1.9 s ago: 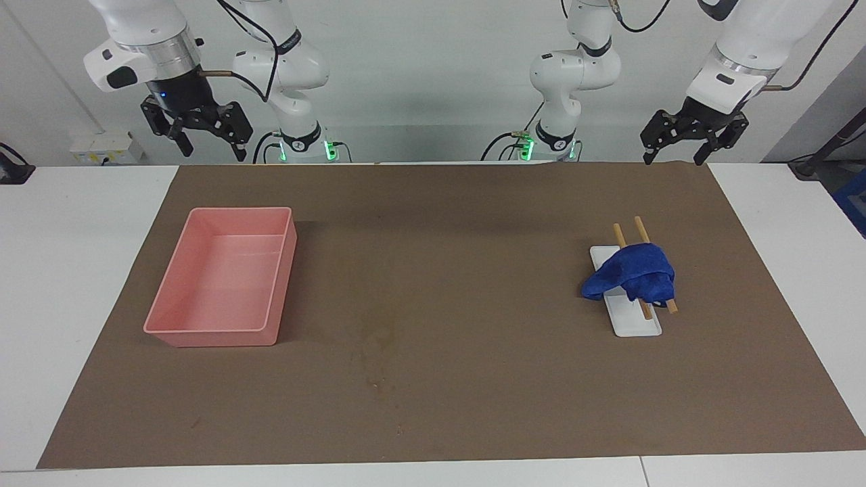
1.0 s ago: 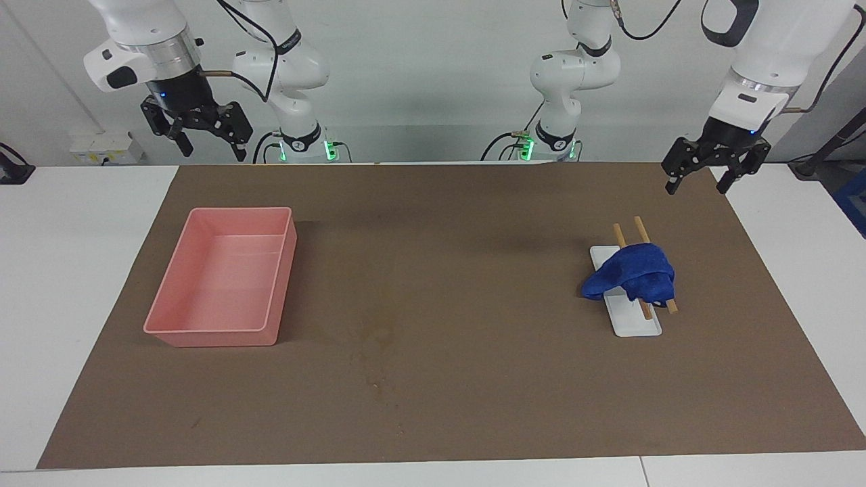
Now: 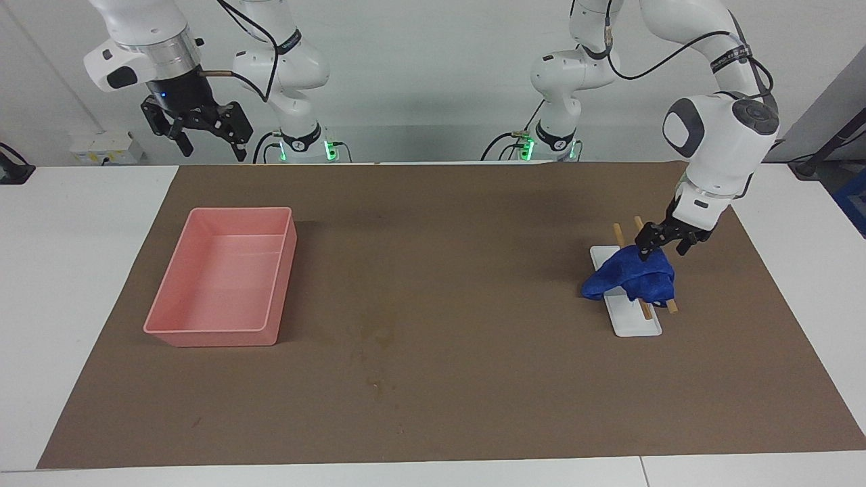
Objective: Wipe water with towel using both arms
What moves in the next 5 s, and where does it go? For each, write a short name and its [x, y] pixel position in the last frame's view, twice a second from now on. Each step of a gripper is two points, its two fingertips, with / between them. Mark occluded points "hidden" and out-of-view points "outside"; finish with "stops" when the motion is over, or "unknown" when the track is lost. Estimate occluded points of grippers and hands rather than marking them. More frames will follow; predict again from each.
blue towel: [632, 273] [632, 274] [633, 274] [638, 270] [623, 249] [571, 228] [516, 216] [482, 205] [450, 194] [436, 185] [437, 184]
robot's left gripper: [646, 259]/[681, 253] [644, 266]/[673, 261] [654, 266]/[666, 264] [660, 262]/[667, 261] [653, 237]/[658, 235] [592, 215]/[592, 211] [538, 206]/[536, 201] [515, 194]/[512, 188] [475, 181]/[474, 175] [456, 173]/[456, 168] [460, 168]/[459, 163]
robot's right gripper: [191, 152]/[241, 157] [191, 152]/[241, 157] [191, 152]/[241, 157] [191, 152]/[241, 157] [192, 152]/[241, 157] [206, 153]/[255, 155] [278, 152]/[327, 143] [347, 171]/[392, 150] [395, 181]/[432, 151] [421, 184]/[455, 154] [429, 194]/[447, 177]

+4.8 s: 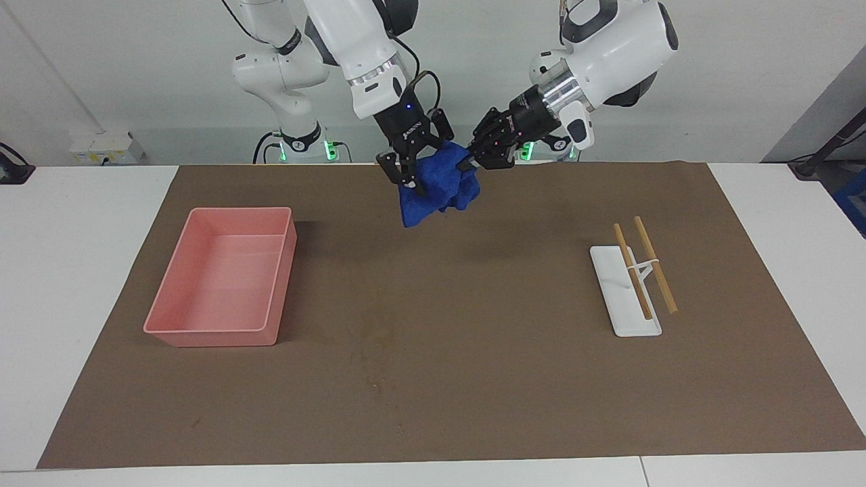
blue towel: [437, 184] [436, 183] [436, 181] [408, 192] [382, 229] [379, 270] [383, 282] [387, 294] [388, 309] [385, 328] [380, 347]
robot's left gripper: [460, 169]/[459, 163] [459, 168]/[458, 163] [468, 175]/[465, 158] [549, 206]/[536, 178] [636, 223]/[639, 204] [645, 213]/[679, 202] [646, 178]/[691, 176] [642, 169]/[689, 170] stops
robot's right gripper: [422, 194]/[450, 169] [437, 189]/[444, 183] [426, 186]/[432, 181] [396, 191]/[402, 186] [373, 230]/[379, 228] [371, 264]/[377, 262] [377, 279]/[382, 277] [381, 295]/[386, 293] [384, 309]/[390, 307] [379, 329]/[385, 326] [374, 347]/[381, 345]

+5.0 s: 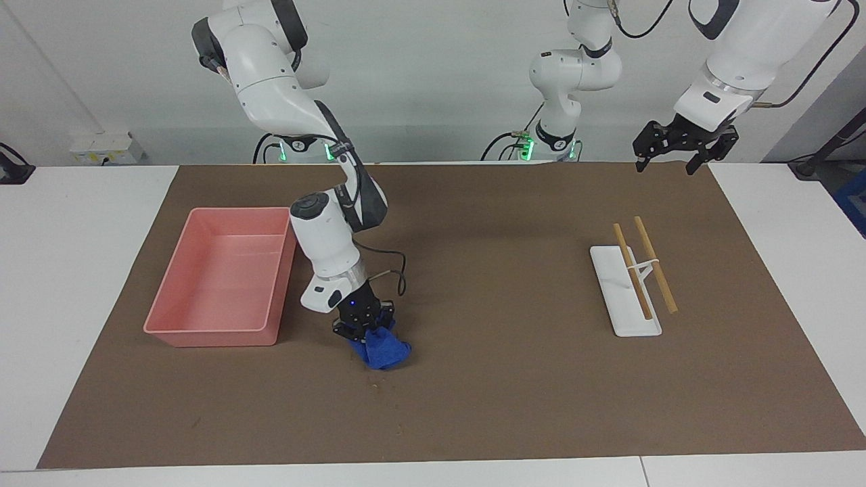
blue towel: [380, 349] [375, 365] [376, 377] [366, 331] [293, 267] [234, 259] [230, 280] [243, 285] stops
robot's right gripper: [374, 348]/[381, 346] [367, 362]/[374, 360] [369, 377]/[376, 374] [358, 331]/[365, 329] [284, 245]/[292, 244] [209, 249]/[216, 249] [226, 280]/[232, 281] [212, 272]/[241, 273] [221, 233]/[262, 237] [246, 209]/[292, 214] [217, 178]/[266, 186]

